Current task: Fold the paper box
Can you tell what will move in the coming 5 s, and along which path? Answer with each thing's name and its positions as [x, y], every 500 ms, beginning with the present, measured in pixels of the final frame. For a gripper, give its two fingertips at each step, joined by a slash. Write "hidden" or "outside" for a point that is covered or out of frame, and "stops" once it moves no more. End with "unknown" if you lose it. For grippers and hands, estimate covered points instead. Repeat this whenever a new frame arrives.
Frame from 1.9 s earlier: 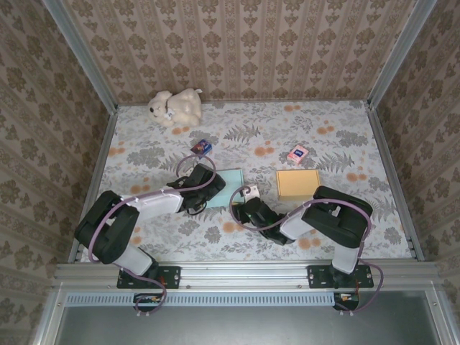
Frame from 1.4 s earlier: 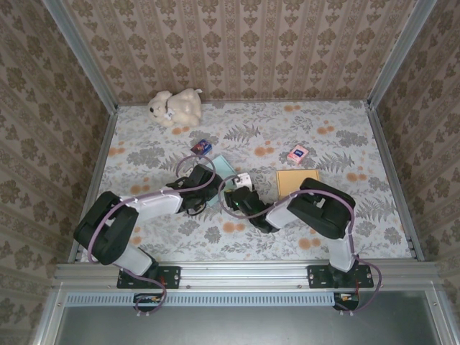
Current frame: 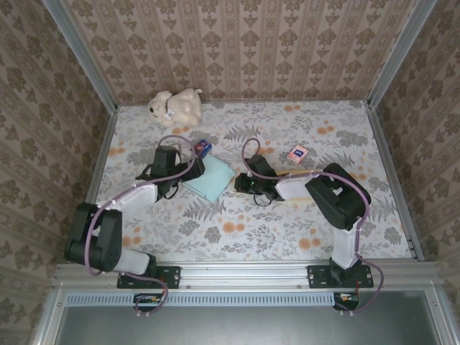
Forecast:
light blue paper box: [209, 178] [209, 180] [212, 180] [217, 184] [221, 187] [222, 188] [223, 188] [223, 188] [223, 188] stops
robot's left gripper: [180, 171]/[200, 165] [192, 161]/[209, 158] [203, 163]/[218, 161] [213, 168]/[227, 164] [208, 173]/[222, 166] [197, 184]/[213, 175] [205, 194]/[222, 188] [205, 197]/[222, 191] [209, 199]/[225, 192] [206, 199]/[224, 191] [195, 189]/[215, 180]
robot's right gripper: [237, 184]/[238, 184] [238, 175]/[239, 176] [237, 174]/[238, 175] [238, 173]/[240, 174] [244, 178]/[244, 178] [252, 197]/[252, 197] [241, 206]/[241, 206] [238, 211]/[238, 211] [234, 210]/[234, 210] [234, 210]/[234, 210] [242, 200]/[242, 200]

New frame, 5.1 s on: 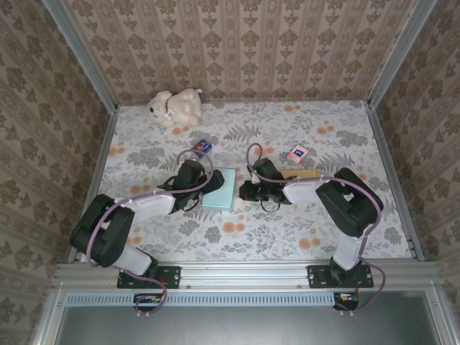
robot's left gripper: [199, 186]/[218, 178] [207, 179]/[225, 171] [186, 172]/[204, 161] [174, 205]/[189, 193] [198, 202]/[212, 192] [202, 194]/[214, 186] [203, 187]/[216, 180] [199, 179]/[214, 172] [164, 177]/[188, 172] [145, 197]/[169, 190] [144, 198]/[168, 191]
robot's right gripper: [240, 194]/[240, 194] [231, 189]/[232, 189] [241, 195]/[246, 194] [225, 170]/[236, 165] [227, 169]/[238, 165] [231, 181]/[242, 179] [236, 187]/[247, 186] [243, 185]/[254, 184] [272, 156]/[299, 155] [329, 164]/[355, 172] [312, 160]/[337, 163]

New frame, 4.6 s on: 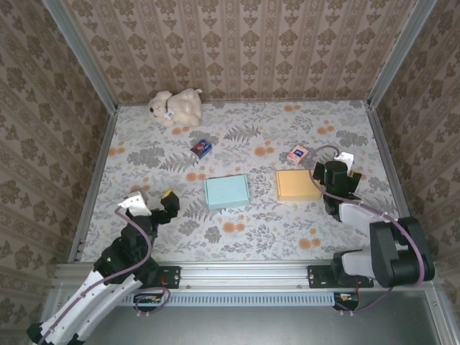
robot's left gripper: [145, 197]/[169, 191] [144, 198]/[168, 191] [146, 198]/[171, 192] [130, 202]/[155, 190] [113, 206]/[133, 187] [110, 208]/[127, 188] [104, 196]/[123, 177] [133, 172]/[159, 168] [137, 160]/[162, 160] [138, 163]/[163, 163] [139, 164]/[164, 164]
robot's right gripper: [324, 165]/[350, 172] [310, 162]/[335, 163] stops

